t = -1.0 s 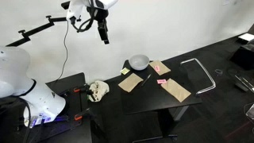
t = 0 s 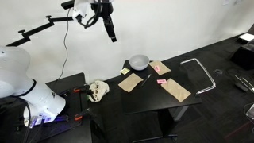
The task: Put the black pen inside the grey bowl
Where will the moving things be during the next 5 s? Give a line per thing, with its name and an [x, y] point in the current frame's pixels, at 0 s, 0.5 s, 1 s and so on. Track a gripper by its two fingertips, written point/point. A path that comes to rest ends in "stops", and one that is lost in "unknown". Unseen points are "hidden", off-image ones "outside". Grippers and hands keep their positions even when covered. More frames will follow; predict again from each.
gripper: [115, 41]/[112, 30] [132, 43]/[123, 35] [142, 55]/[130, 49] [146, 63]/[133, 58] [145, 64]/[133, 59] [150, 65]/[138, 61] [151, 70]/[139, 65] [151, 74]/[139, 70] [153, 76]/[141, 72] [153, 78]/[142, 74] [154, 79]/[143, 75]

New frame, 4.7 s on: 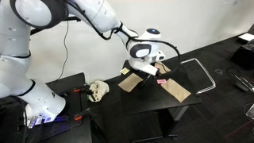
black pen: [146, 80] [146, 80] [146, 80] [146, 77] [145, 69] [143, 60] [140, 55] [138, 55] [140, 58] [139, 61] [139, 61]
gripper: [153, 79]/[142, 75] [154, 80]/[144, 76] [154, 80]/[146, 77] [151, 78]/[149, 77] [151, 75]/[150, 74] [149, 60]/[148, 59] [142, 50]/[141, 50] [140, 52]/[139, 52] [142, 54]/[140, 54] [142, 53]/[139, 53] [146, 51]/[137, 51]

